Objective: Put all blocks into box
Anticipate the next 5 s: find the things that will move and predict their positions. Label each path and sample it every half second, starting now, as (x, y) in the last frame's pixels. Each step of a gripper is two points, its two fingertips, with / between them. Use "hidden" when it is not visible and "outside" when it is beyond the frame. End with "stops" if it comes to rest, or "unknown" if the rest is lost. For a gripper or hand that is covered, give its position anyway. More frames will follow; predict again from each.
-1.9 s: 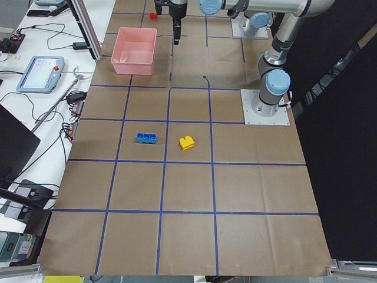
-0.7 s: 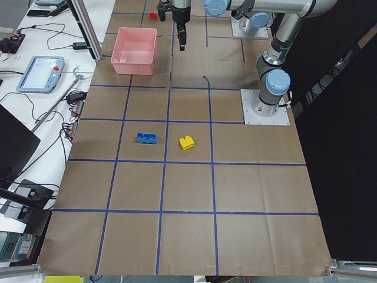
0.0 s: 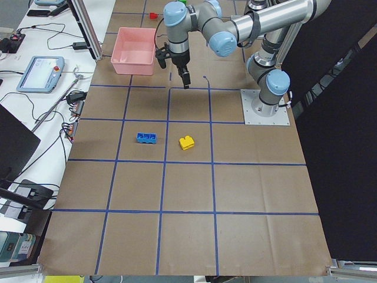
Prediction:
yellow block: (187, 143) (187, 143) (187, 143) (187, 143) (187, 143) (187, 143) (186, 142) (185, 142) (171, 114) (150, 70) (145, 58)
robot's left gripper: (186, 86)/(181, 73) (191, 111)/(186, 97) (193, 129)/(187, 115) (191, 140)/(185, 127) (189, 146)/(184, 133) (190, 150)/(186, 137) (190, 149)/(187, 140) (186, 143)/(184, 134) (170, 111)/(170, 102) (148, 75)/(152, 67) (139, 58)/(144, 51)
robot's right gripper: outside outside outside outside outside (182, 4)/outside (182, 6)/(180, 1) (182, 6)/(180, 2) outside outside outside

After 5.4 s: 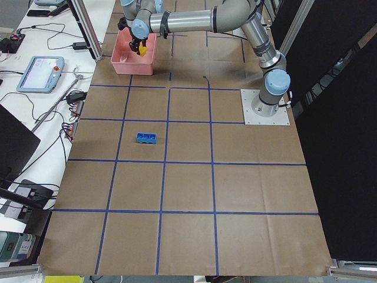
yellow block: (142, 51) (143, 61) hidden hidden hidden (145, 62) stops
long blue block: (146, 138) (146, 138) (146, 138) (146, 138) (146, 138) (146, 138) (145, 133) (143, 128) (142, 113) (138, 73) (135, 55)
green block: hidden hidden hidden (145, 12) (140, 27) (134, 44) (134, 44) (134, 44) (134, 44) hidden hidden
robot's left gripper: (139, 55)/(144, 49) (138, 60)/(146, 52) (138, 71)/(146, 61) (143, 93)/(148, 82) (143, 120)/(146, 106) (140, 138)/(144, 124) (144, 149)/(147, 136) (146, 145)/(147, 139) (142, 117)/(144, 111) (140, 73)/(139, 68) (135, 49)/(133, 44)
robot's right gripper: outside outside (153, 7)/(156, 2) (140, 25)/(144, 20) (134, 38)/(139, 33) (133, 32)/(139, 26) (137, 17)/(140, 10) (143, 10)/(144, 2) (151, 17)/(150, 10) (154, 20)/(154, 14) (154, 19)/(154, 17)

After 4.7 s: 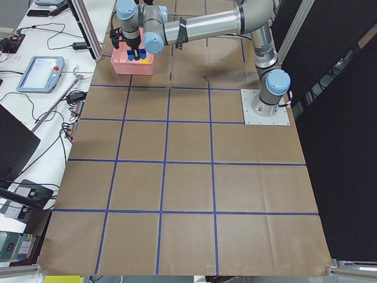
red block: hidden hidden (149, 5) hidden hidden hidden (141, 32) (142, 42) (143, 46) stops
robot's left gripper: (136, 57)/(135, 51) (134, 47)/(132, 42) (137, 49)/(133, 39) (143, 50)/(139, 38) (158, 48)/(157, 36) (169, 46)/(168, 34) stops
robot's right gripper: (155, 21)/(154, 15) (153, 17)/(153, 14) (148, 4)/(148, 1) (144, 3)/(145, 0) (141, 21)/(142, 18) (139, 35)/(142, 31) (137, 34)/(143, 27) (141, 42)/(144, 35) (140, 39)/(139, 32) (146, 15)/(146, 7) outside

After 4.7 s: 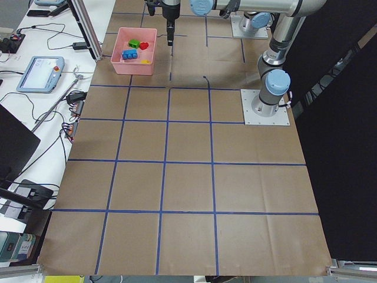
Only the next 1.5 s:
robot's right gripper: (153, 2)/outside outside outside outside

